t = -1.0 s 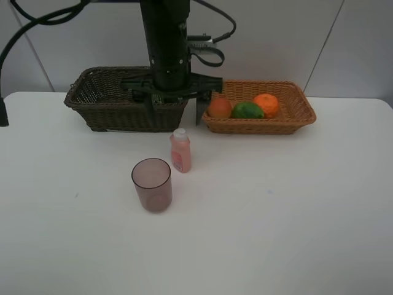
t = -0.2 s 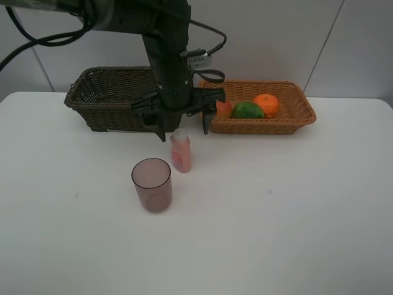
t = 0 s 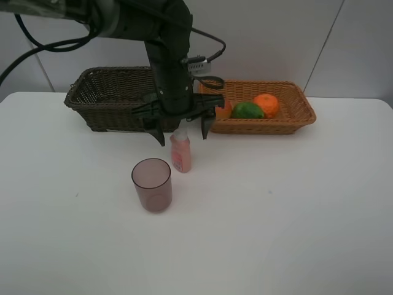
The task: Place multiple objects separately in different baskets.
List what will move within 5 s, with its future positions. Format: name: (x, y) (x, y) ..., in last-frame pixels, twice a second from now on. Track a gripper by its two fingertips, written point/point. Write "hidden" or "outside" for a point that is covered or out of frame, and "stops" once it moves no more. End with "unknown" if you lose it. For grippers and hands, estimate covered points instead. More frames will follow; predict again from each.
pink bottle with white cap: (181, 151) (181, 151) (179, 151) (160, 117) (141, 83) (109, 58) (101, 78) (104, 94) (105, 94) (106, 93) hidden
black robot gripper: (163, 146)/(204, 139) (160, 154)/(200, 148) (165, 158)/(190, 154) (147, 122)/(170, 120) (130, 87)/(151, 86) (98, 62)/(117, 61) (92, 84)/(109, 83) (96, 101)/(114, 101) (90, 92)/(120, 97) (91, 95)/(127, 103) (119, 141)/(141, 152)

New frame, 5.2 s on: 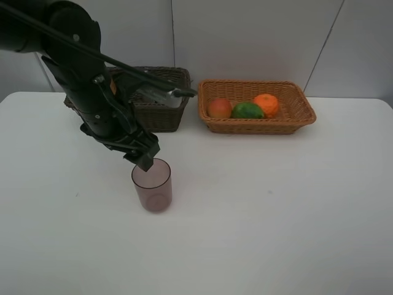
translucent mauve plastic cup: (152, 185) (152, 185) (152, 182) (150, 167) (144, 127) (124, 67) (126, 89) (125, 98) stops
black robot gripper: (131, 160)/(146, 171) (144, 175)/(158, 185) (143, 180)/(151, 185) (142, 166)/(149, 171) (134, 126)/(142, 130) (112, 67)/(120, 69) (115, 89)/(124, 91) (114, 97)/(132, 100) outside outside outside

